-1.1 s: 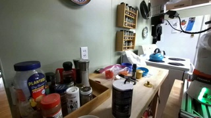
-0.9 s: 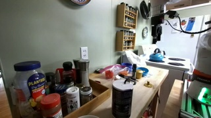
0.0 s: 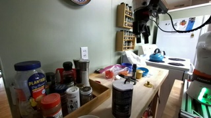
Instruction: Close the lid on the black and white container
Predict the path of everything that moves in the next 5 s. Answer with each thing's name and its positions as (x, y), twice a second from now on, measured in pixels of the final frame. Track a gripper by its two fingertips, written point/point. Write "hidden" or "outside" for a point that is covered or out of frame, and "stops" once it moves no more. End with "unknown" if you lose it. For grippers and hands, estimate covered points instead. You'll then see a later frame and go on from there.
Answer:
gripper: (146, 44)/(139, 44) (143, 45)/(135, 44) (137, 49)/(124, 47) (137, 60)/(121, 56) (135, 71)/(118, 69) (134, 71)/(117, 69) (132, 75)/(114, 73) (131, 78)/(113, 76) (130, 79)/(112, 77) (128, 78)/(110, 76) (127, 78)/(110, 76)

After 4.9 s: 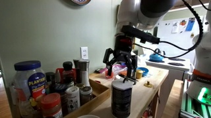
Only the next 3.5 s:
gripper: (128, 78)/(110, 76) (126, 78)/(109, 77) (126, 79)/(108, 78) (125, 80)/(107, 79) (125, 81)/(107, 80) (124, 82)/(106, 81) (123, 81)/(105, 80) (130, 71)/(113, 71)

